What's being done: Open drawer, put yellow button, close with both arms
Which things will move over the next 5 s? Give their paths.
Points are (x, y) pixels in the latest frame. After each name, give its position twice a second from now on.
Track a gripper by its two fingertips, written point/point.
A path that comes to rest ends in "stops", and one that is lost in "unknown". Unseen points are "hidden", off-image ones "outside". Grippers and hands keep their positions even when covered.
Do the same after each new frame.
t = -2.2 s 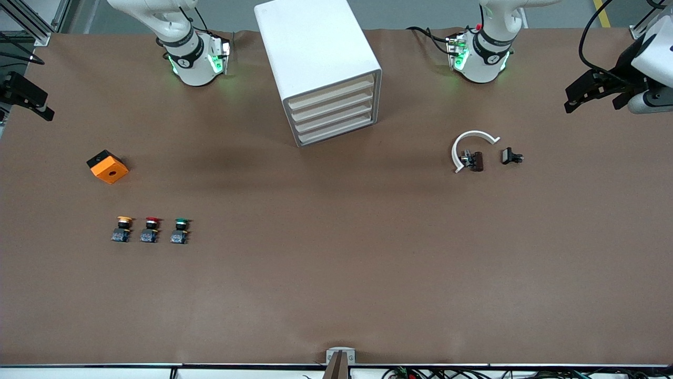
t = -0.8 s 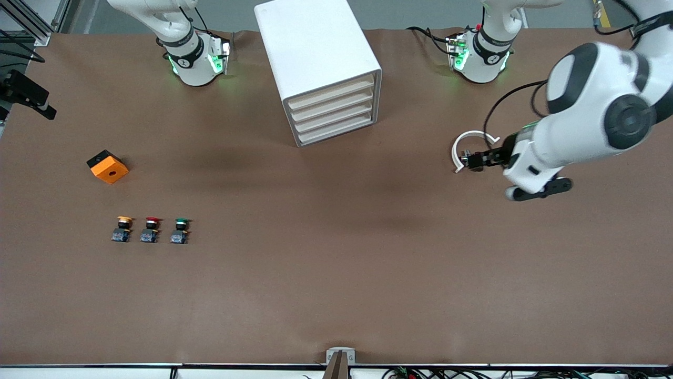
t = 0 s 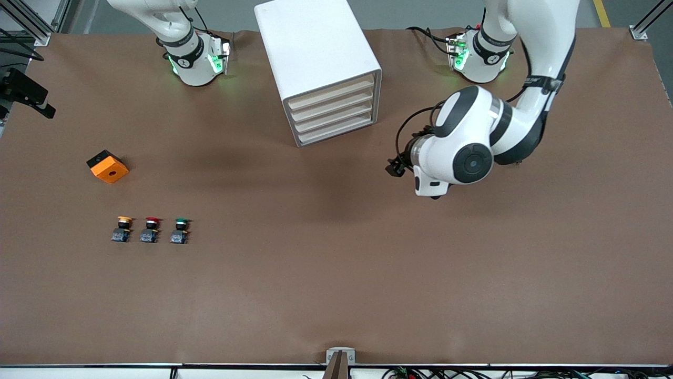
yellow push button: (122, 230) (122, 230) (122, 230) (122, 230) (122, 230) (122, 230) (122, 230) (122, 230) (125, 227) (128, 221) (174, 199)
white drawer: (325, 68) (325, 68) (325, 68) (325, 68) (325, 68) (325, 70) (328, 77) (330, 84) (335, 95) (337, 103) (338, 103)
robot's left gripper: (390, 160)/(412, 136) (365, 150)/(370, 121) (348, 138)/(344, 113) (342, 118)/(337, 95) (336, 105)/(333, 90) (331, 95)/(330, 89) (332, 95)/(331, 91) (337, 105)/(336, 102) (343, 119)/(342, 116) (345, 126)/(344, 121) (355, 150)/(352, 129)
robot's right gripper: (7, 115)/(52, 115) (7, 114)/(52, 114) (46, 155)/(86, 156) (42, 198)/(77, 203) (63, 225)/(95, 228) (95, 238)/(123, 239) (101, 239)/(128, 240) (108, 237)/(135, 238) (118, 236)/(130, 236) (123, 230)/(135, 231) (168, 207)/(180, 212)

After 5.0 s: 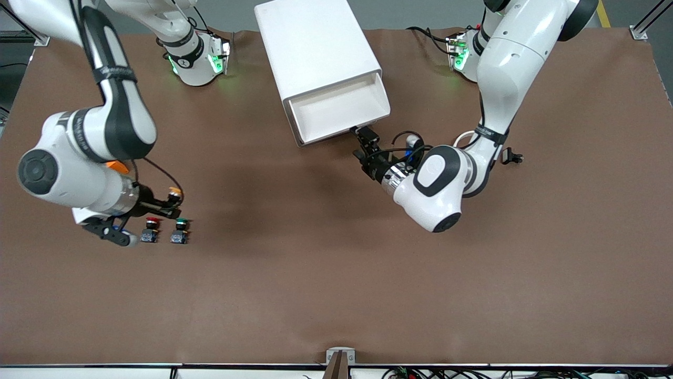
yellow push button: (172, 200) (232, 164) (290, 126) (317, 107) (335, 100) (340, 107) (339, 111) (339, 117) stops
robot's left gripper: (355, 149)/(352, 129) (385, 183)/(381, 158) (409, 190)/(402, 160) (426, 181)/(428, 145) (462, 165)/(476, 127) (494, 162)/(524, 136) (521, 164)/(557, 146) (542, 157)/(578, 148) (543, 155)/(580, 146) (525, 152)/(562, 146) (474, 149)/(512, 149)
robot's right gripper: (166, 208)/(178, 213) (223, 169)/(235, 177) (279, 132)/(290, 141) (306, 110)/(316, 120) (323, 102)/(333, 111) (330, 109)/(339, 119) (329, 103)/(344, 119) (322, 103)/(345, 122) (241, 132)/(272, 148) (104, 158)/(141, 166) (20, 165)/(61, 168)

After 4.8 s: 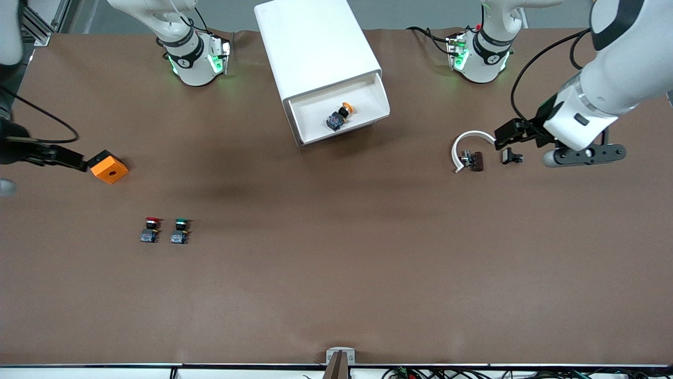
yellow push button: (339, 117) (339, 117) (339, 117) (339, 117) (339, 117) (334, 110) hidden hidden hidden (325, 92) (325, 92)
white drawer: (338, 103) (338, 103) (338, 103) (338, 103) (338, 103) (335, 95) (331, 84) (327, 73) stops
robot's left gripper: (497, 147)/(535, 144) (442, 154)/(479, 155) (383, 164)/(416, 162) (349, 158)/(380, 156) (336, 149)/(366, 145) (322, 133)/(351, 126) (316, 113)/(345, 105) (313, 106)/(341, 97) (316, 114)/(344, 103) (355, 165)/(383, 150) (425, 204)/(452, 184)
robot's right gripper: (46, 162)/(85, 167) (19, 167)/(62, 170) outside/(39, 166) outside/(41, 147) outside/(40, 131) (7, 123)/(53, 122) (17, 116)/(61, 115) (19, 116)/(63, 115) (17, 114)/(62, 111) (13, 114)/(58, 111) (8, 114)/(54, 112)

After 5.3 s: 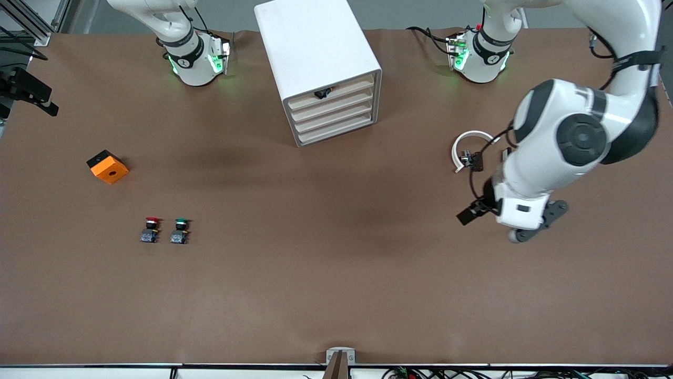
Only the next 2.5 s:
robot's left gripper: (465, 218)/(493, 199) (518, 208)/(553, 193) (542, 166)/(584, 155) (567, 136)/(613, 129) (582, 119)/(626, 113) (577, 117)/(621, 112)

